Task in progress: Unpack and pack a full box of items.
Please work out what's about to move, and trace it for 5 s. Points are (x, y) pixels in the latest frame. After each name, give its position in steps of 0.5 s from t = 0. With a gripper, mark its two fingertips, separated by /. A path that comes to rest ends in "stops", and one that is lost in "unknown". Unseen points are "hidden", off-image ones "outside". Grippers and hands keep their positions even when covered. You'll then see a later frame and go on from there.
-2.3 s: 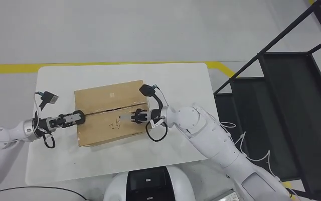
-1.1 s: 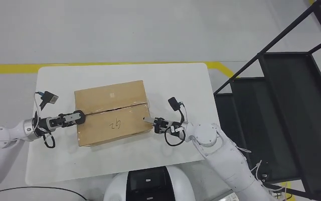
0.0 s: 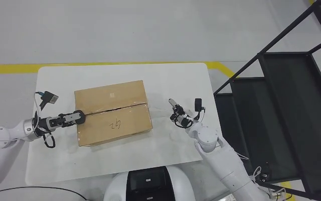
robot's left gripper: (84, 116)/(79, 116) (84, 116)/(79, 116) (84, 116)/(79, 116) (84, 116)/(79, 116) (84, 116)/(79, 116) (83, 115)/(79, 114) (82, 115)/(78, 114) (82, 116)/(78, 115) (77, 109)/(68, 110) (53, 105)/(41, 105) (53, 108)/(42, 107)
robot's right gripper: (169, 99)/(173, 116) (167, 99)/(168, 117) (174, 95)/(173, 112) (175, 99)/(175, 100) (173, 73)/(173, 74) (139, 73)/(139, 73) (128, 85)/(128, 85) (119, 96)/(119, 96) (117, 102)/(117, 102) (113, 100)/(118, 101) (101, 98)/(119, 100)

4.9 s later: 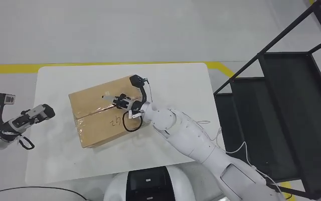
taped cardboard box: (109, 111) (101, 114) (95, 116) stops
robot's left gripper: (54, 108)/(42, 107) (47, 109)/(35, 108) (47, 111)/(41, 108) (43, 110)/(37, 108) (38, 112)/(33, 109) (34, 113)/(29, 109) (23, 113)/(17, 108) (24, 112)/(19, 108) (21, 113)/(17, 109) stops
robot's right gripper: (102, 97)/(120, 100) (84, 103)/(104, 104) (81, 101)/(101, 100) (67, 115)/(88, 112) (56, 126)/(79, 121) (49, 122)/(73, 118) (42, 123)/(67, 119) (48, 119)/(72, 117) (52, 117)/(75, 118) (48, 118)/(73, 120) (51, 102)/(72, 108)

